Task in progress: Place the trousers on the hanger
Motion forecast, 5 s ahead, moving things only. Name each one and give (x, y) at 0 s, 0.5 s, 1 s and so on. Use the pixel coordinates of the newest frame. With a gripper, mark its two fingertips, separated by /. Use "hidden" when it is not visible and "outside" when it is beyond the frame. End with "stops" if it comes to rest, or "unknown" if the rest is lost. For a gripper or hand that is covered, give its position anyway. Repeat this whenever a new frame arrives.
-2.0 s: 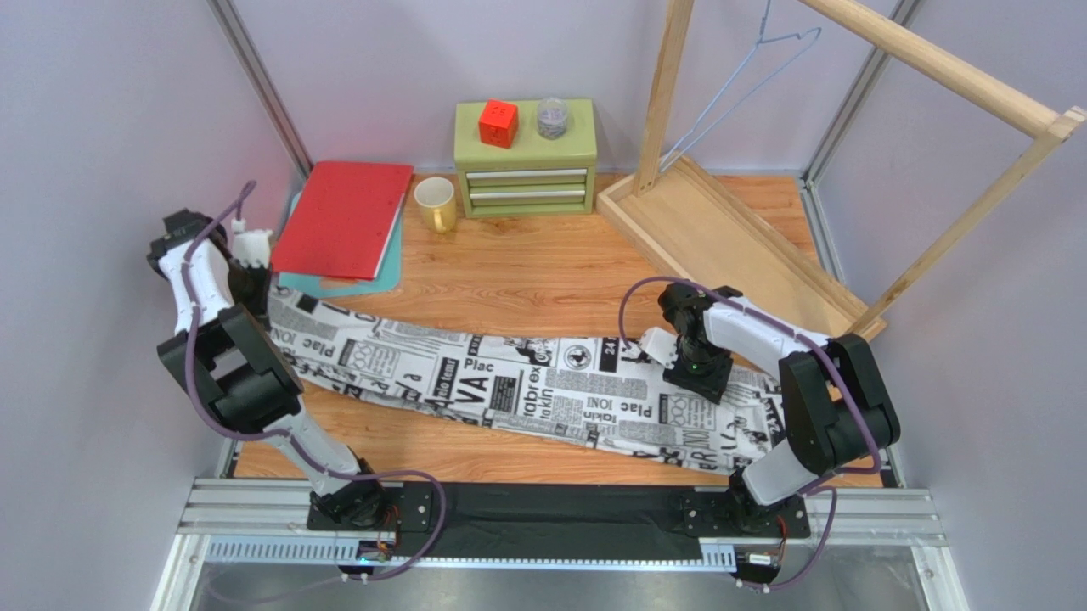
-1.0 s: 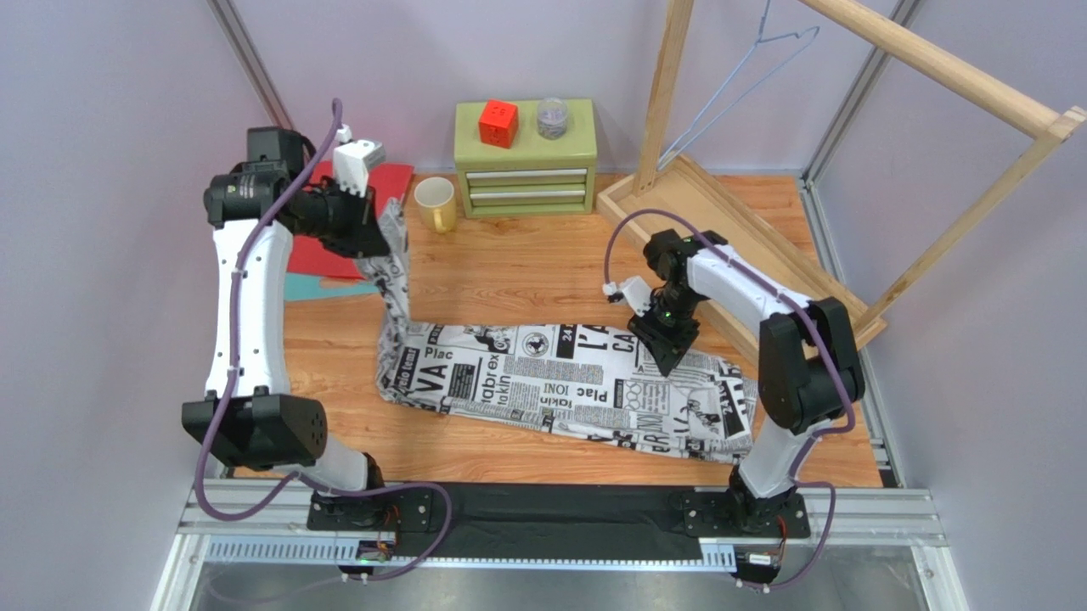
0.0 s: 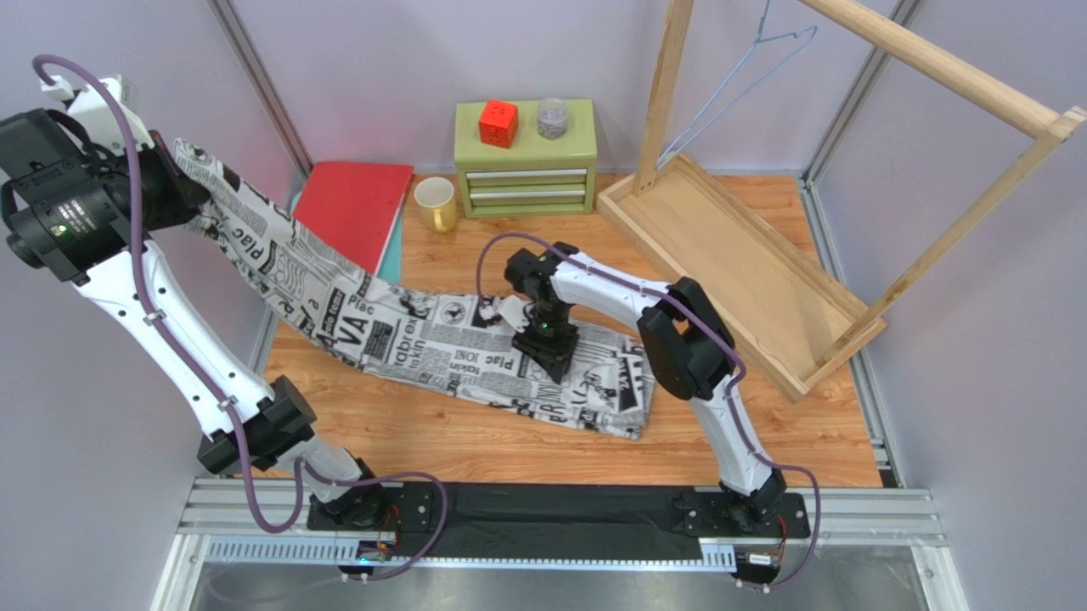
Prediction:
newspaper-print trousers: (404, 329) (468, 351) (485, 356) (496, 360) (496, 360) (496, 360) (497, 360) (503, 358) (521, 355) stops
robot's left gripper: (204, 190)/(204, 190) (376, 261)/(376, 261) (478, 320)/(478, 320) (537, 356)/(537, 356) (586, 360)/(587, 360) (585, 368)/(614, 376) (448, 291)/(475, 296) (382, 372)/(408, 368) (386, 315)/(408, 323) (397, 329)/(413, 331) (363, 254)/(404, 267)
robot's right gripper: (561, 381)/(566, 372) (625, 361)/(643, 353) (630, 385)/(640, 386) (629, 388)/(629, 388) (627, 389)/(627, 389) (633, 387)/(634, 387) (616, 358)/(627, 352) (593, 393)/(603, 388) (614, 360)/(626, 347) (618, 354)/(629, 343) (618, 291)/(649, 262)

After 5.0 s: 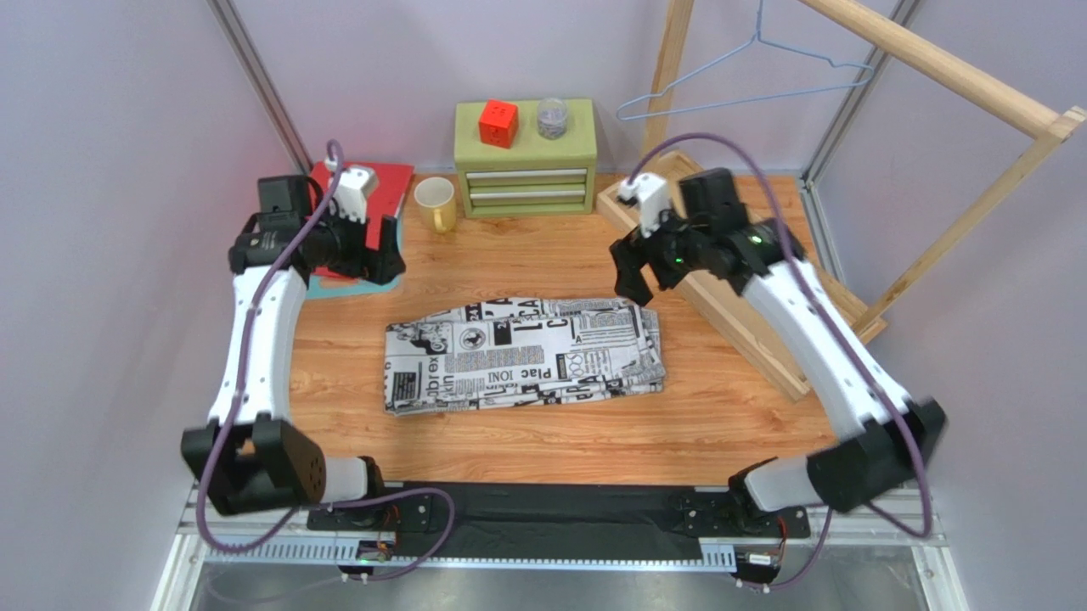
light blue wire hanger: (749, 81) (749, 85) (749, 82) (750, 79) (744, 64) (690, 107) (588, 253) (558, 305) (556, 331) (571, 329) (579, 329)
robot's left gripper: (363, 254)/(404, 266) (338, 199)/(387, 200) (343, 198)/(389, 194) (344, 199)/(390, 195) (347, 196)/(392, 192) (359, 206)/(402, 205) (449, 219)/(470, 252) (516, 256)/(519, 300) (535, 288)/(535, 288) stops
robot's right gripper: (618, 291)/(649, 262) (675, 143)/(721, 151) (706, 61)/(738, 89) (693, 53)/(706, 73) (689, 45)/(689, 45) (650, 98)/(650, 99) (573, 292)/(573, 292) (570, 361)/(570, 361) (568, 374)/(563, 369) (577, 320)/(578, 312) (579, 314)/(578, 306)

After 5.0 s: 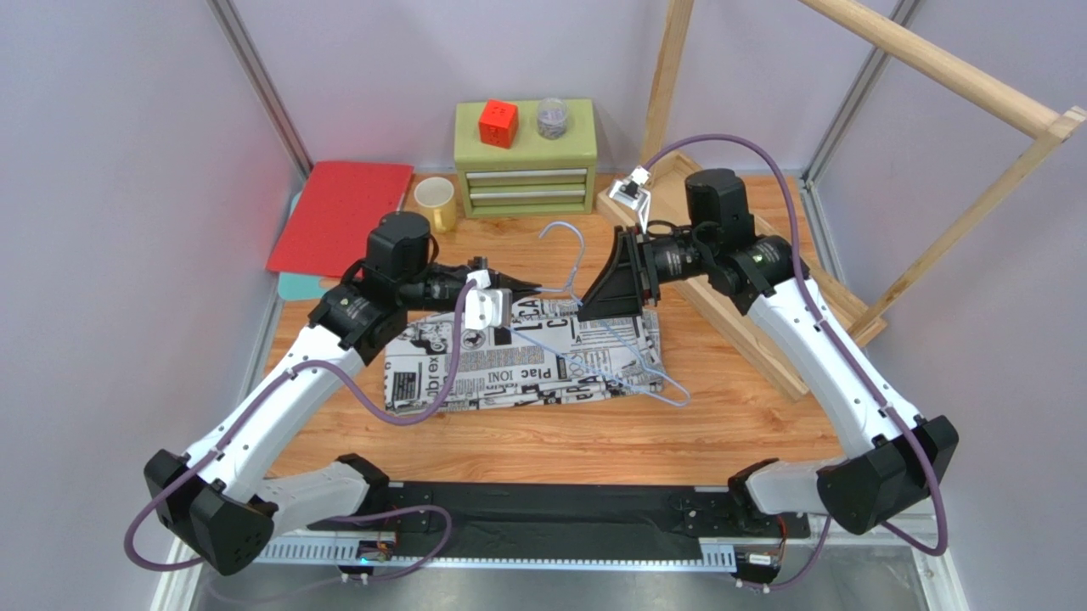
newspaper-print trousers: (521, 355) (521, 355) (521, 355) (521, 355) (521, 355) (521, 355) (523, 354) (533, 353) (572, 351) (584, 349) (583, 348)
light blue wire hanger: (579, 329) (581, 334) (581, 331) (551, 319) (547, 345) (523, 314) (513, 347) (515, 349) (528, 347) (542, 345) (542, 345)
robot's left gripper: (542, 290)/(542, 290) (547, 294)/(547, 294) (420, 259)/(447, 276) (386, 366)/(411, 346) (373, 384)/(402, 359) (380, 375)/(404, 355) (390, 366)/(410, 350) (445, 337)/(445, 337) (528, 338)/(528, 338) (515, 335)/(534, 320) (486, 354)/(492, 349)
robot's right gripper: (578, 315)/(578, 307) (579, 329)/(579, 328) (579, 321)/(579, 321) (547, 307)/(548, 308) (543, 336)/(543, 336) (522, 311)/(522, 311) (507, 348)/(508, 348) (512, 344)/(513, 344) (528, 341)/(528, 341) (542, 335)/(542, 336) (539, 338)/(539, 338)

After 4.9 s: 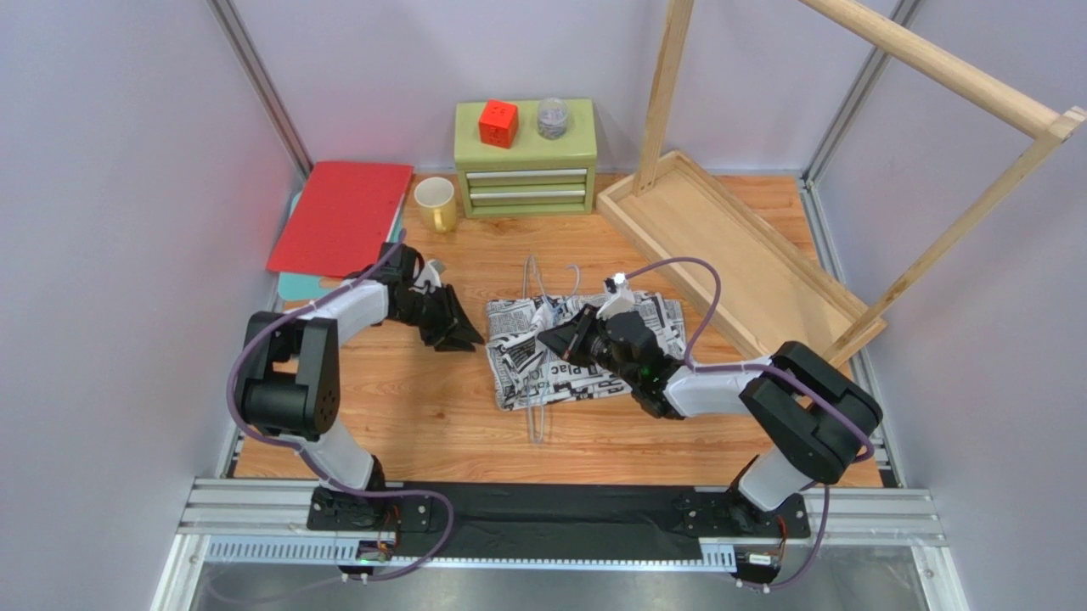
light blue wire hanger: (542, 345) (541, 346) (540, 346) (540, 345) (538, 342) (520, 340) (488, 344) (479, 343) stops
robot's left gripper: (477, 347)/(484, 341) (530, 360)/(534, 358) (525, 363)/(532, 361) (540, 366)/(543, 365) (527, 376)/(548, 365) (456, 346)/(489, 334) (431, 341)/(454, 323) (427, 341)/(440, 328) (428, 328)/(433, 323) stops
robot's right gripper: (540, 337)/(540, 337) (537, 339)/(537, 339) (536, 340)/(536, 340) (536, 340)/(536, 340) (532, 333)/(532, 333) (512, 332)/(514, 332) (471, 343)/(503, 338) (521, 325)/(556, 324) (531, 337)/(565, 342) (532, 334)/(554, 342) (529, 334)/(529, 334)

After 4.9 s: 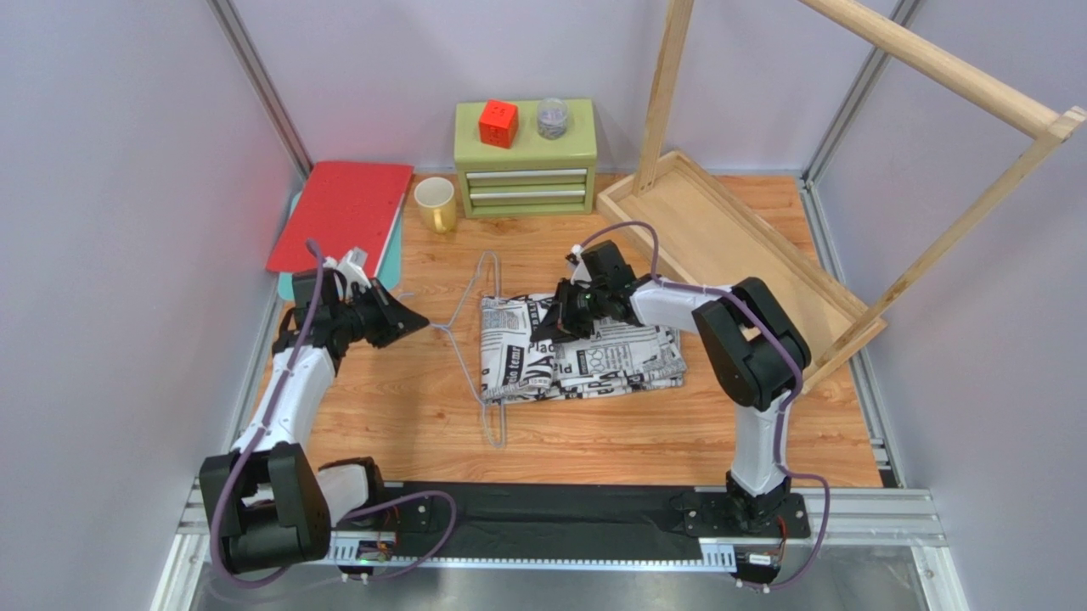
newspaper-print trousers: (581, 348) (581, 340) (556, 330) (563, 329) (568, 334) (572, 335) (579, 339) (576, 339) (564, 339) (557, 338) (554, 337)
light blue wire hanger: (472, 341) (479, 338) (499, 334) (494, 339) (490, 342) (489, 343) (486, 344) (484, 345) (478, 337) (474, 329) (473, 326)
robot's left gripper: (426, 321)/(426, 321) (433, 317)/(433, 317) (454, 310)/(454, 310) (447, 319)/(447, 319) (443, 319)/(443, 319) (440, 320)/(440, 320) (438, 321)/(438, 321) (437, 321)/(437, 321) (436, 316)/(436, 316) (435, 301)/(435, 301) (433, 300)/(433, 300)
robot's right gripper: (533, 340)/(534, 340) (505, 300)/(505, 300) (475, 267)/(475, 267) (524, 265)/(525, 265) (612, 321)/(613, 322) (626, 318)/(627, 318) (630, 340)/(643, 342) (568, 297)/(594, 271) (607, 329)/(630, 301) (532, 304)/(553, 291) (459, 367)/(475, 361)

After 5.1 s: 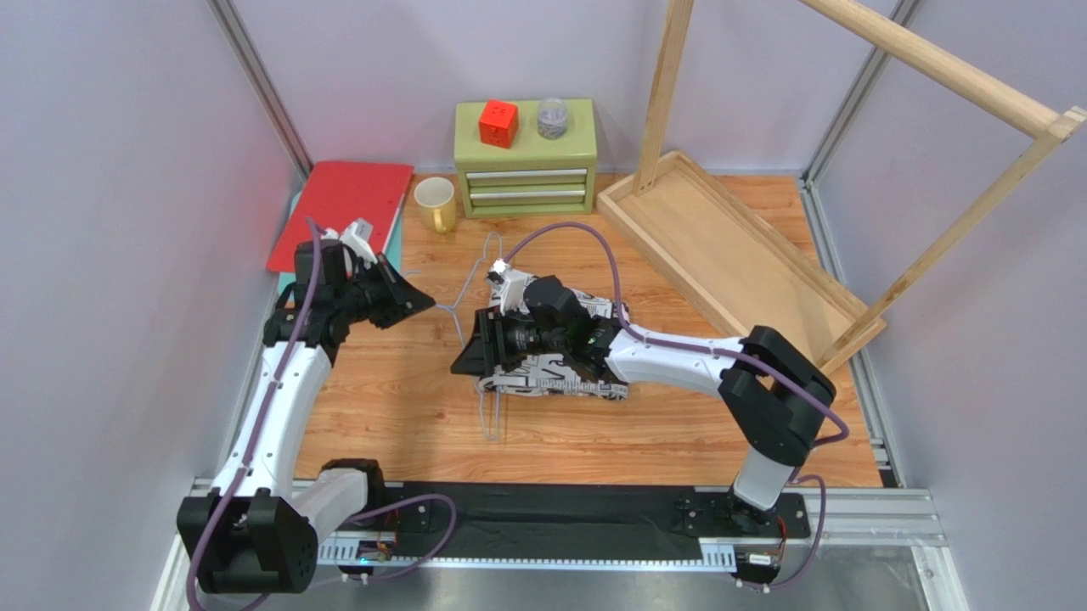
newspaper-print trousers: (554, 336) (552, 334) (554, 334) (551, 331) (541, 312) (570, 250) (689, 190) (706, 145) (717, 144) (693, 178) (743, 147)
light blue wire hanger: (472, 326) (474, 320) (478, 317) (482, 305) (505, 259) (588, 185) (690, 98) (724, 67) (742, 61) (727, 93) (755, 77)
robot's left gripper: (433, 300)/(433, 300) (432, 297)/(432, 297) (433, 291)/(433, 291) (434, 283)/(434, 283) (423, 227)/(444, 208) (410, 209)/(437, 194) (414, 215)/(440, 200) (423, 216)/(449, 202) (425, 216)/(450, 201) (423, 224)/(449, 207) (396, 235)/(428, 216)
robot's right gripper: (453, 368)/(469, 362) (463, 358)/(478, 352) (471, 357)/(486, 351) (472, 355)/(473, 355) (490, 278)/(490, 278) (574, 199)/(574, 199) (657, 116)/(657, 116) (683, 76)/(684, 76) (718, 61)/(718, 62) (700, 74)/(727, 104) (715, 107)/(770, 128)

